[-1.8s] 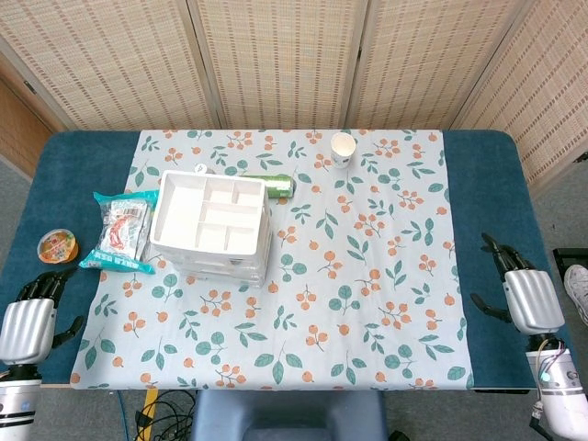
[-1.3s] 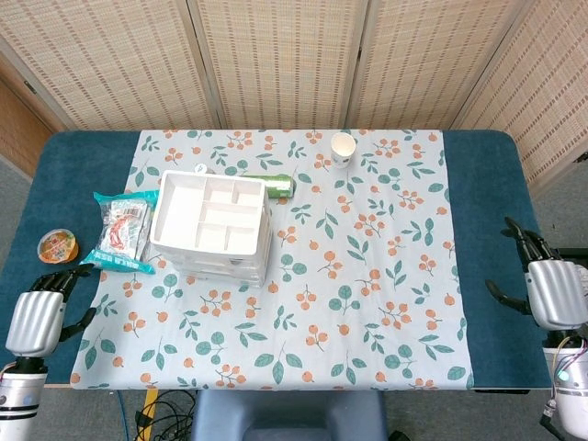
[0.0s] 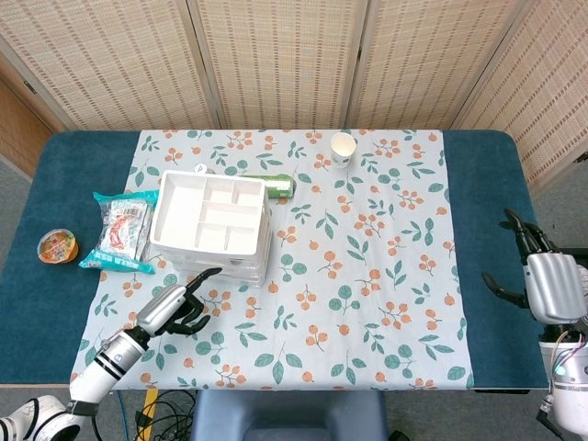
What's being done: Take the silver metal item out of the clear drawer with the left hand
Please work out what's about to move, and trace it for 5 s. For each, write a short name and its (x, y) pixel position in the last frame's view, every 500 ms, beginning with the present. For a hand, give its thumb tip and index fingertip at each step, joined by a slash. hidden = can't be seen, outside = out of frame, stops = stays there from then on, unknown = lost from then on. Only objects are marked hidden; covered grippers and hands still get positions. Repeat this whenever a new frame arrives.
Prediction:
left hand: (208, 318)/(220, 269) (207, 312)/(215, 267) (211, 308)/(218, 264) (215, 305)/(222, 265) (217, 303)/(225, 267) (215, 308)/(224, 273) (209, 313)/(219, 279) (191, 301)/(202, 268) (183, 293)/(196, 261) (184, 293)/(198, 263) (187, 294)/(201, 267)
right hand: (483, 274)/(506, 209) (490, 277)/(512, 213) (494, 277)/(518, 214) (497, 277)/(522, 214) (499, 277)/(525, 214) (499, 277)/(525, 215) (499, 277)/(525, 216) (501, 277)/(528, 215) (503, 279)/(530, 216) stops

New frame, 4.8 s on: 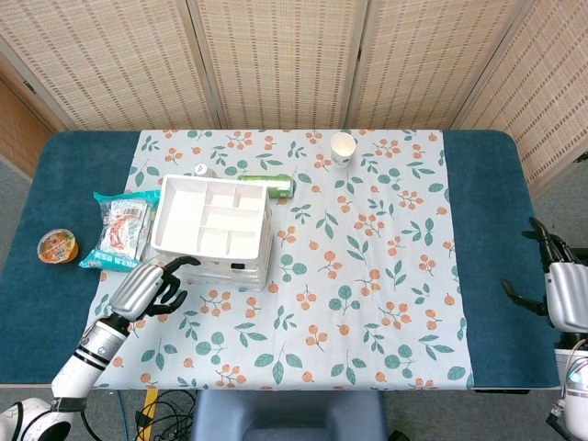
silver metal chain-like piece: hidden (209, 263) (207, 268) (208, 274) (211, 279) (213, 286) (215, 294) (206, 302) (203, 307) stops
clear plastic drawer: (210, 238) (210, 244) (210, 252) (210, 262) (212, 271) (217, 282) (219, 290) stops
white drawer cabinet with divided top: (211, 232) (211, 233) (212, 235) (212, 235) (214, 236) (221, 239) stops
wooden stick: hidden hidden (225, 258) (224, 263) (225, 271) (228, 280) (230, 288) stops
small black ring: (237, 265) (238, 270) (239, 278) (239, 287) (240, 296) (243, 307) (245, 315) stops
left hand: (186, 292)/(199, 264) (188, 297)/(202, 272) (190, 303)/(204, 282) (189, 312)/(203, 292) (190, 321)/(204, 301) (192, 331)/(207, 311) (192, 338)/(208, 318) (187, 340)/(206, 311) (172, 318)/(189, 295) (175, 296)/(188, 285) (183, 299)/(196, 291)

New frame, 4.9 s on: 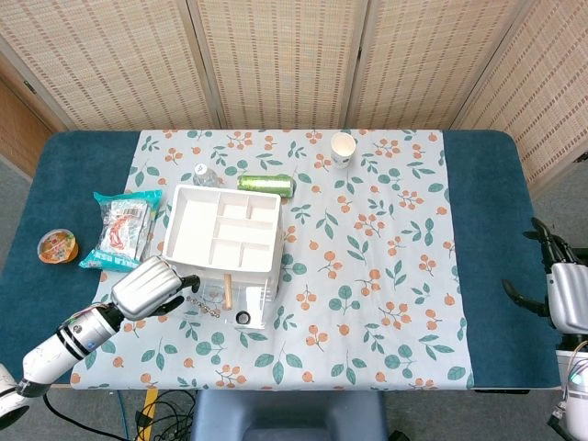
left hand: (182, 299)/(195, 290) (188, 302)/(205, 292) (194, 303)/(211, 294) (199, 302)/(214, 295) (204, 301)/(218, 295) (206, 300)/(220, 295) (207, 300)/(220, 295) (207, 300)/(219, 295) (208, 301)/(218, 296) (207, 300)/(216, 296) (204, 295)/(212, 292)

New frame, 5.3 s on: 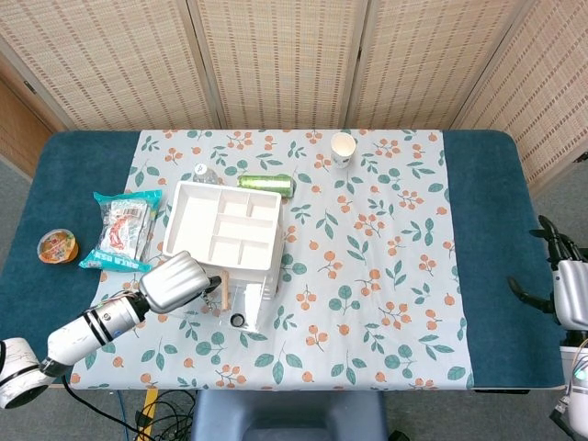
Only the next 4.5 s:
silver metal chain-like piece: (205, 296) (186, 295) (157, 292) (130, 289) (117, 291) (144, 309) (169, 326) (182, 325) stops
left hand: (202, 292)/(210, 289) (182, 290)/(188, 287) (152, 289)/(159, 286) (125, 288)/(131, 285) (113, 291)/(119, 288) (140, 310)/(147, 306) (166, 326)/(174, 320) (166, 324)/(174, 311) (135, 307)/(144, 285) (103, 286)/(113, 265)
right hand: (510, 277)/(540, 217) (507, 278)/(537, 217) (505, 278)/(535, 217) (505, 278)/(535, 217) (502, 279)/(531, 217) (502, 280)/(530, 219) (504, 281)/(533, 219) (505, 280)/(534, 218) (503, 283)/(529, 221) (500, 287)/(522, 225)

